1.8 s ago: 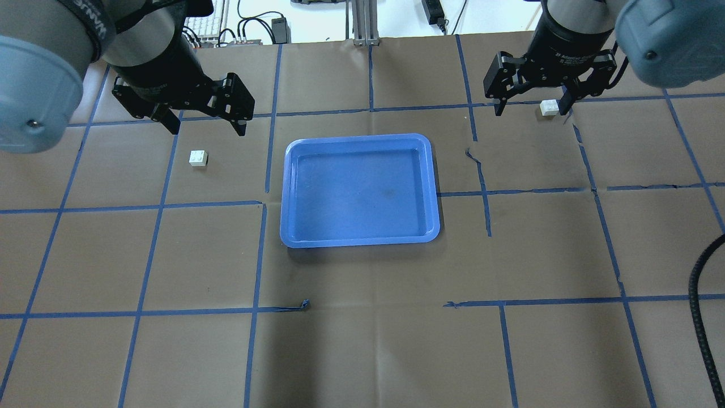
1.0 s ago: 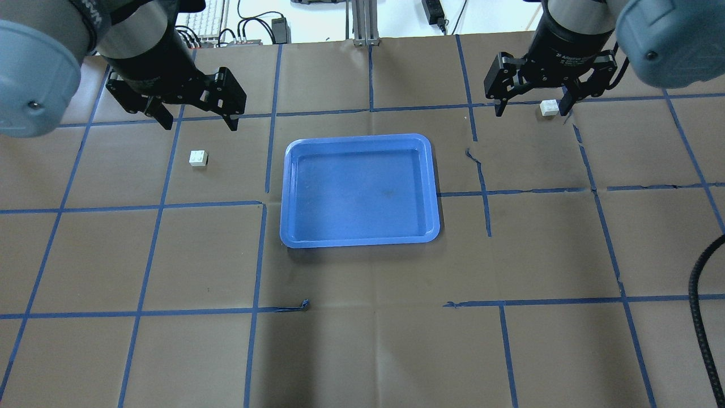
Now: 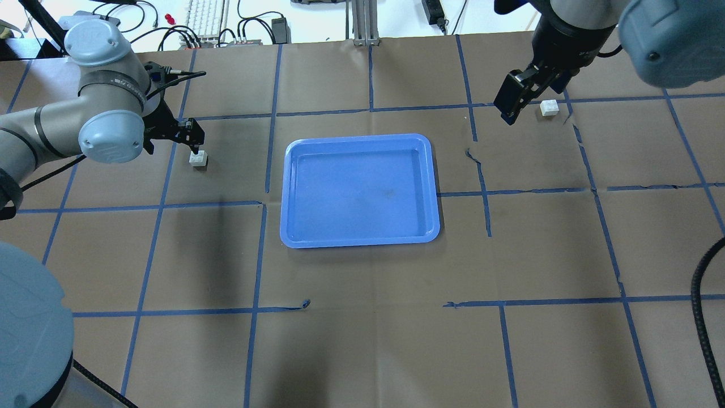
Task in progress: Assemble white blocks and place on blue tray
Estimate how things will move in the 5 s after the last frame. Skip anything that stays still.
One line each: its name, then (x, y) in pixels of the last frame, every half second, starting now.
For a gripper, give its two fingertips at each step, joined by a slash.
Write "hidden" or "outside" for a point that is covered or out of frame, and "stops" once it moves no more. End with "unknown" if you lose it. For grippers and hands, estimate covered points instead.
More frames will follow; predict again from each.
small white block: (198, 159) (198, 159) (198, 159) (202, 155) (215, 143) (265, 144) (331, 166) hidden hidden (342, 195) (347, 199)
small white block: (548, 108) (548, 108) (548, 108) (548, 108) (548, 108) (548, 108) (548, 108) (548, 108) (555, 92) (561, 74) (549, 92)
robot's left gripper: (152, 151)/(194, 151) (176, 156)/(212, 155) (181, 155)/(214, 155) (190, 159)/(209, 159) (196, 147)/(210, 148) (277, 145)/(290, 149) (338, 167)/(351, 175) (355, 177)/(363, 189) (348, 181)/(348, 195) (340, 189)/(340, 203) (348, 194)/(348, 208)
robot's right gripper: (508, 119)/(552, 91) (531, 113)/(544, 70) (578, 88)/(577, 48) (584, 74)/(579, 39) (576, 100)/(567, 69) (563, 117)/(554, 87) (559, 121)/(550, 92) (553, 114)/(549, 101) (559, 98)/(556, 87) (565, 81)/(561, 69) (553, 97)/(548, 84)

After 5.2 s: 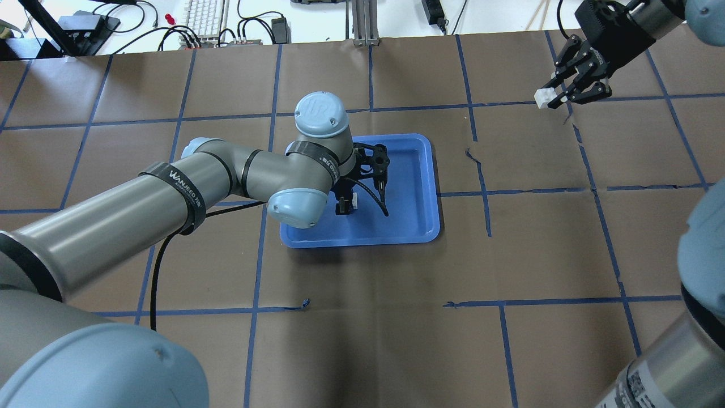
small white block: (545, 97) (520, 136) (507, 147) (477, 144) (417, 152) (391, 162) (382, 175) (372, 187) (369, 193) stops
robot's left gripper: (348, 195)/(348, 208) (347, 178)/(347, 209) (338, 144)/(338, 184) (317, 128)/(316, 175) (270, 127)/(292, 166) (199, 129)/(249, 141) (174, 151)/(234, 142) (172, 154)/(233, 146) (169, 151)/(230, 146) stops
robot's right gripper: (549, 110)/(543, 97) (524, 145)/(520, 130) (510, 156)/(506, 141) (481, 153)/(478, 139) (418, 159)/(417, 145) (378, 179)/(379, 165) (377, 192)/(378, 178) (373, 198)/(373, 184) (369, 202)/(370, 188) stops

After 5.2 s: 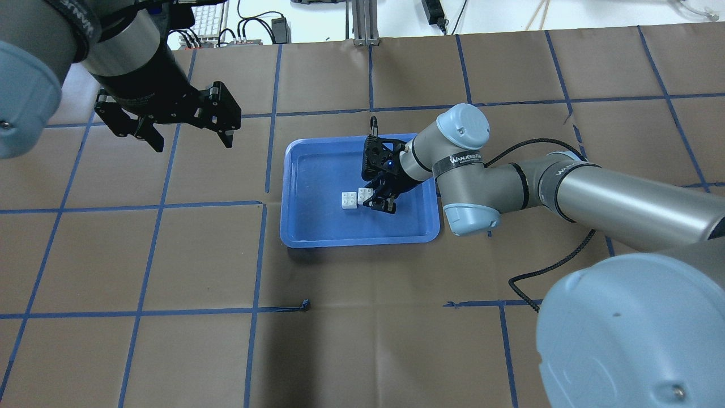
robot's right gripper: (367, 204)/(368, 190) (367, 205)/(368, 191) (365, 207)/(366, 193) (365, 208)/(366, 194) (365, 208)/(366, 195) (364, 209)/(365, 194) (364, 211)/(366, 191) (368, 210)/(370, 175) (387, 195)/(392, 160) (436, 176)/(448, 142) (473, 130)/(507, 104)

